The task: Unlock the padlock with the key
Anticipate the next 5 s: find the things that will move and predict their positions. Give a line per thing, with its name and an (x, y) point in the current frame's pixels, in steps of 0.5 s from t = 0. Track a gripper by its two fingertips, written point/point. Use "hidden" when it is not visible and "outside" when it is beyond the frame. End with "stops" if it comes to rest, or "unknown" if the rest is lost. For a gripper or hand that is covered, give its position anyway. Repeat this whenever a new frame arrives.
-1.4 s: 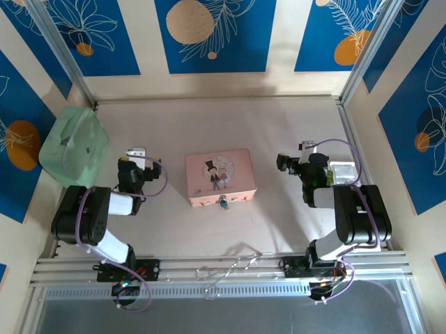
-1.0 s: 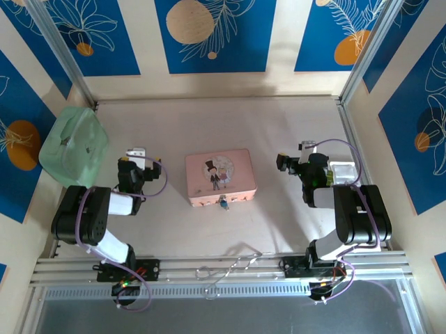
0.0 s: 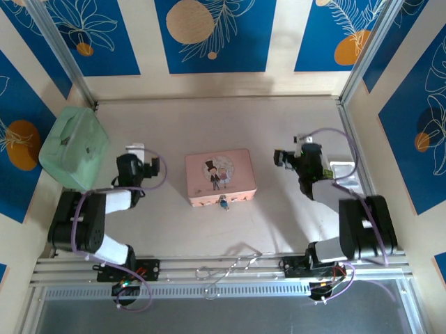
robot's left gripper: (129, 157)/(153, 157) (173, 150)/(195, 149) (187, 206)/(206, 204) (195, 200)/(209, 195) (196, 196)/(208, 191) (195, 193)/(208, 189) (189, 192)/(201, 188) (184, 201)/(195, 197) (185, 205)/(194, 200) stops
robot's right gripper: (281, 151)/(304, 151) (261, 156)/(286, 167) (236, 212)/(259, 213) (223, 205)/(250, 206) (232, 198)/(244, 199) (231, 194)/(243, 194) (216, 201)/(234, 199) (218, 198)/(235, 196) (215, 198)/(230, 196) (217, 198)/(229, 197) (217, 198)/(226, 197)

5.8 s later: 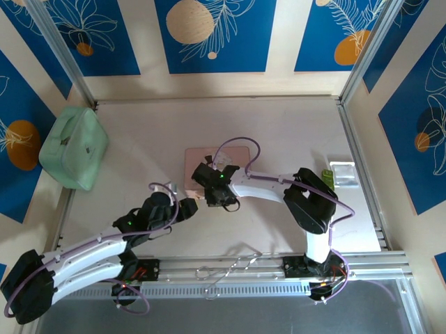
robot's left gripper: (188, 207)/(197, 203) (199, 212)/(205, 212) (208, 210)/(213, 210) (211, 207)/(217, 206) (214, 205)/(220, 204) (215, 204)/(216, 204) stops
robot's right gripper: (217, 200)/(221, 200) (217, 201)/(222, 201) (217, 201)/(222, 201) (217, 200)/(222, 200) (215, 199)/(220, 199) (215, 198)/(219, 198) (212, 198)/(226, 200) (220, 197)/(231, 200) (219, 191)/(230, 195) (212, 188)/(224, 191) (214, 194)/(228, 196)

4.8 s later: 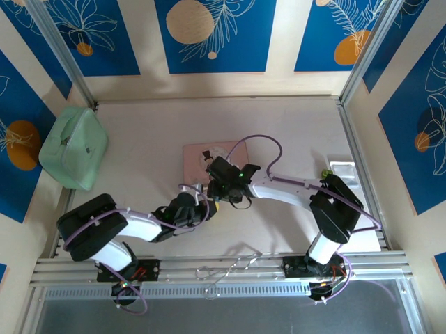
robot's right gripper: (214, 193)/(228, 195) (214, 195)/(227, 197) (214, 195)/(227, 197) (219, 192)/(229, 195) (213, 193)/(224, 196) (214, 194)/(226, 195) (215, 197)/(226, 198) (217, 197)/(222, 197) stops

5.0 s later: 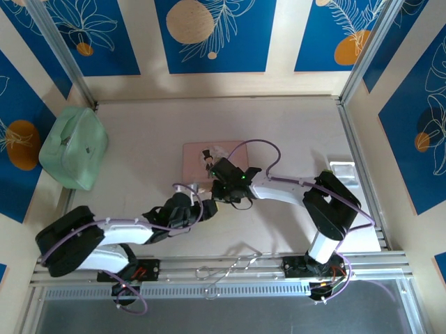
small silver key: hidden (214, 203) (215, 204) (217, 204) hidden (210, 198) (210, 198) (213, 195) (213, 194) (213, 194) hidden
robot's left gripper: (208, 206)/(217, 204) (203, 204)/(210, 200) (209, 204)/(213, 201) (211, 203)/(214, 200) (194, 198)/(202, 193) (175, 190)/(187, 184) (177, 186)/(189, 180) (186, 182)/(195, 177) (185, 184)/(193, 179) (183, 186)/(192, 181) (180, 188)/(190, 182)
robot's right gripper: (217, 196)/(219, 197) (217, 197)/(218, 197) (217, 198)/(218, 199) (219, 197)/(223, 198) (219, 198)/(233, 199) (227, 201)/(239, 202) (223, 200)/(234, 202) (228, 204)/(239, 205) (219, 189)/(230, 191) (219, 192)/(231, 194) (214, 191)/(227, 193)

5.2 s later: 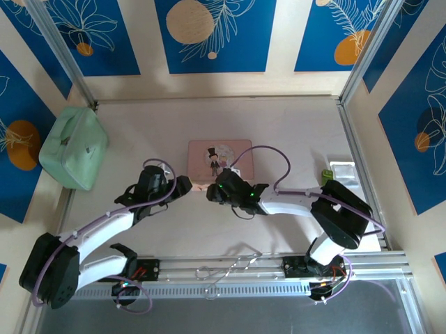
robot's left gripper: (179, 189)/(189, 183) (178, 192)/(188, 186) (178, 192)/(188, 187) (178, 195)/(187, 189) (177, 197)/(187, 191) (177, 197)/(187, 191) (176, 195)/(188, 188) (179, 184)/(190, 178) stops

